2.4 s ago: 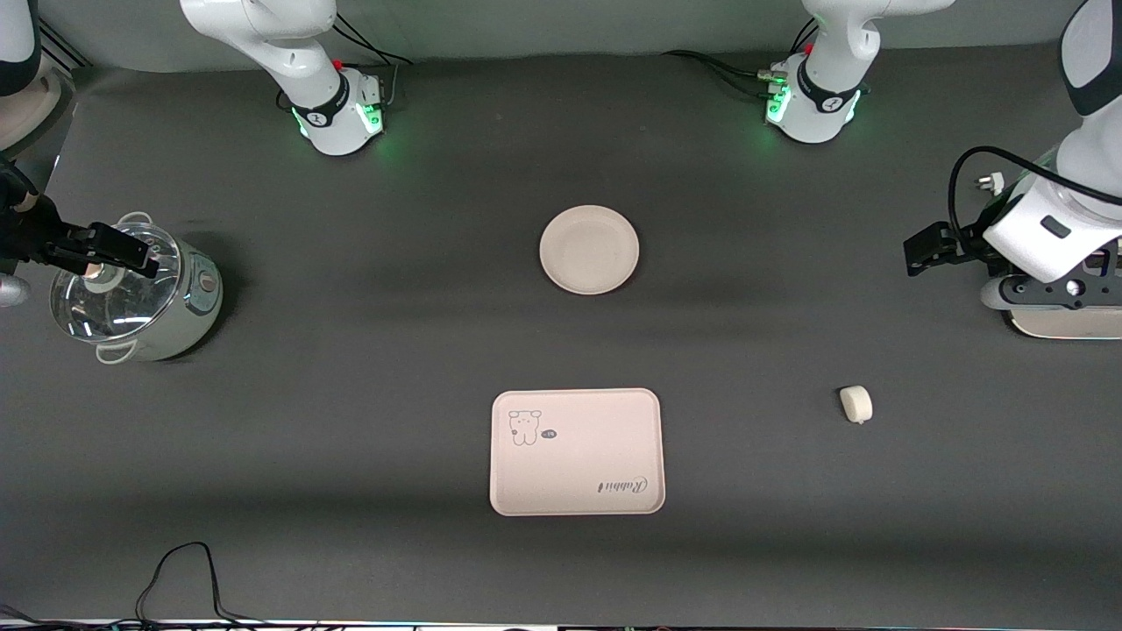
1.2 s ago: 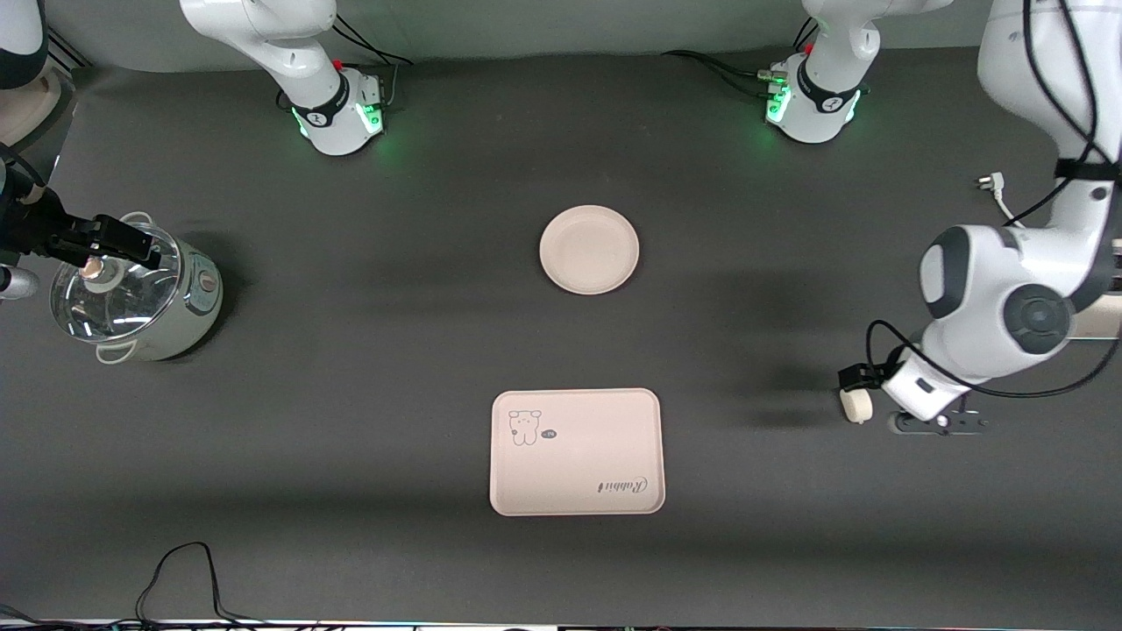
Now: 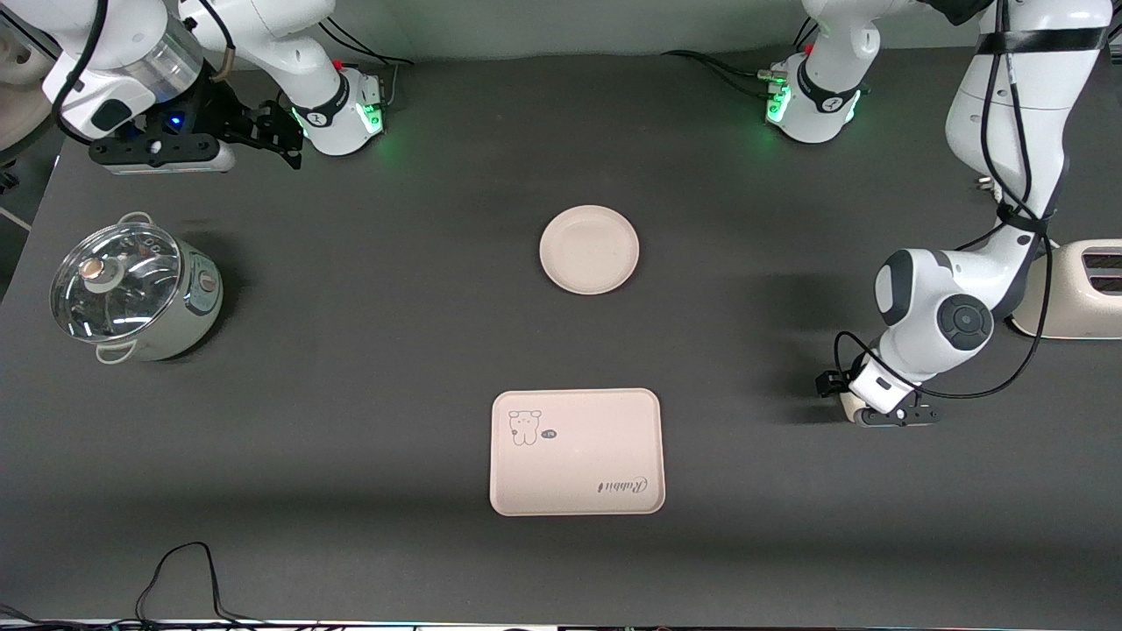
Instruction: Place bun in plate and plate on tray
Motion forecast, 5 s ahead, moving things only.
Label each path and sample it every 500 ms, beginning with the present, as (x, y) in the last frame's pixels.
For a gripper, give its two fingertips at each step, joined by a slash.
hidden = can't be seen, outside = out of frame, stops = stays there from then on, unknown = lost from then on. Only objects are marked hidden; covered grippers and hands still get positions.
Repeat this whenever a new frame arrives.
white bun: (856, 403) (854, 414) (810, 385) (688, 321) (604, 253) (592, 248) (592, 245) (596, 245) (596, 245) hidden (596, 245)
robot's left gripper: (823, 393)/(861, 391) (843, 400)/(849, 400) (804, 370)/(807, 370) (668, 295)/(672, 295) (597, 235)/(600, 235) (589, 239)/(592, 238) (582, 233)/(588, 233) (567, 235)/(605, 231) (579, 263)/(625, 258) (635, 291)/(691, 290) (775, 310)/(844, 313)
robot's right gripper: (230, 166)/(297, 163) (259, 163)/(319, 157) (259, 163)/(319, 158) (259, 164)/(319, 158) (251, 166)/(310, 162) (253, 166)/(312, 161) (256, 165)/(315, 161) (265, 169)/(322, 163) (315, 202)/(366, 197) (384, 222)/(432, 215) (432, 236)/(475, 230)

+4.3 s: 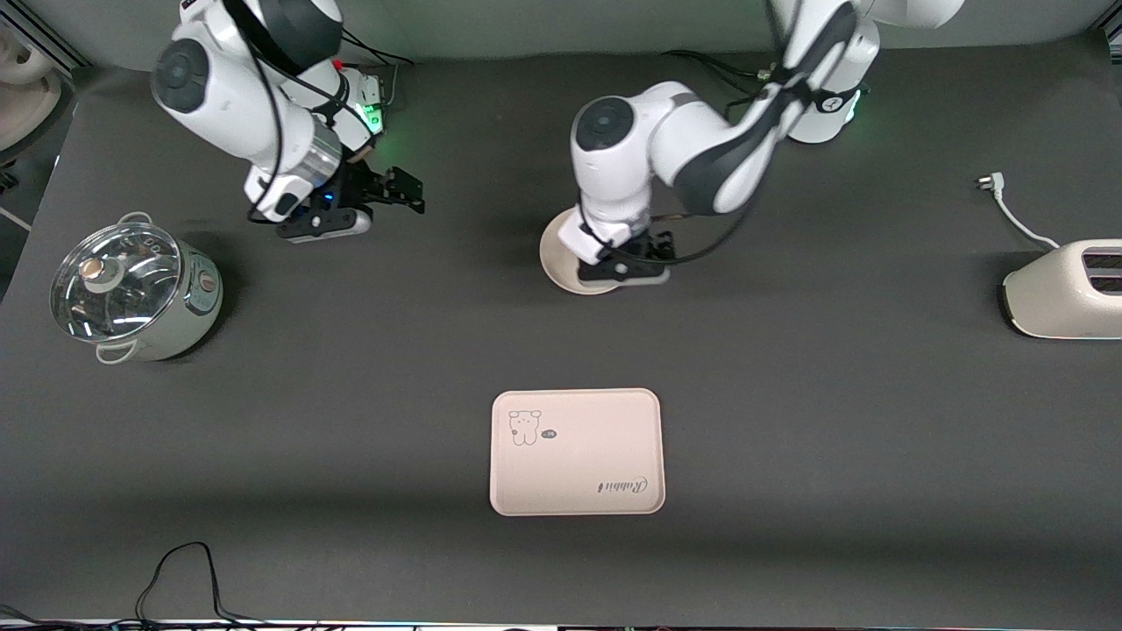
robot's left gripper: (602, 277)/(654, 273) (735, 315)/(800, 317) (864, 294)/(936, 297) (897, 264)/(969, 262) (901, 263)/(972, 260) (950, 265)/(1022, 262) (937, 260)/(1010, 259) stops
robot's right gripper: (371, 216)/(420, 209) (413, 232)/(457, 226) (456, 246)/(497, 241) (479, 245)/(519, 240) (514, 237)/(553, 231) (523, 243)/(562, 239) (523, 246)/(560, 243) (538, 249)/(554, 248) (545, 250)/(546, 249) (547, 242)/(548, 242) (520, 242)/(521, 242)

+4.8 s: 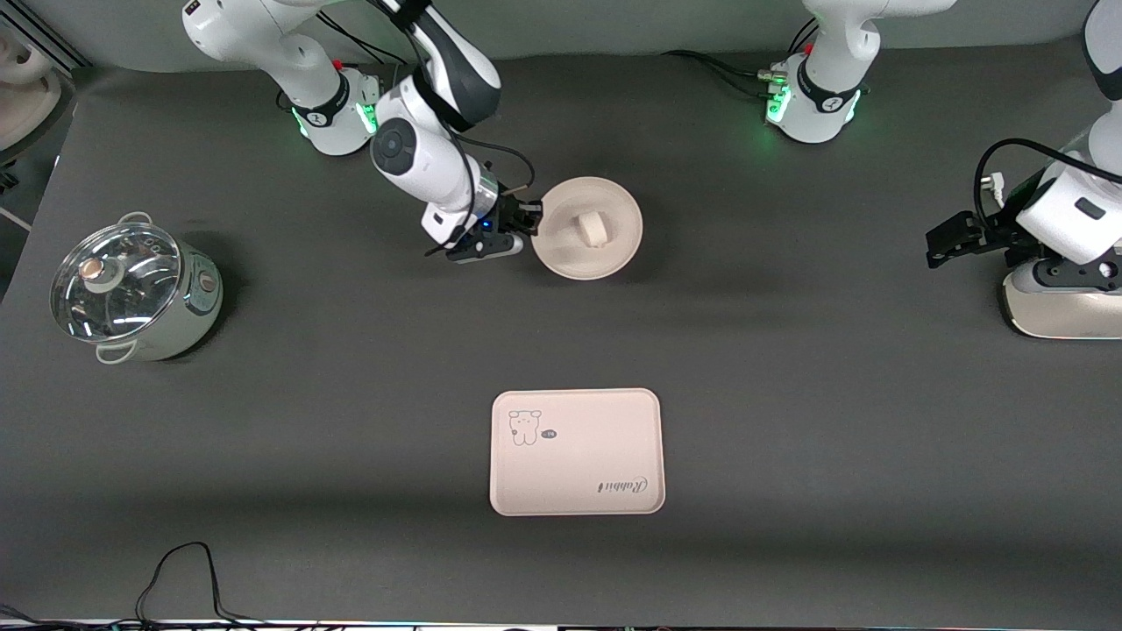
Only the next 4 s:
white bun: (593, 230) (585, 301) (576, 373) (570, 434) (572, 441) (574, 448) stops
round beige plate: (586, 228) (578, 299) (571, 371) (565, 432) (567, 439) (568, 445) stops
robot's right gripper: (531, 232)/(533, 232) (511, 282)/(513, 282) (507, 382)/(509, 382) (505, 433)/(507, 433) (511, 440)/(513, 440) (511, 443)/(524, 444) (481, 433)/(527, 437) (269, 323)/(328, 318) (104, 281)/(170, 274)

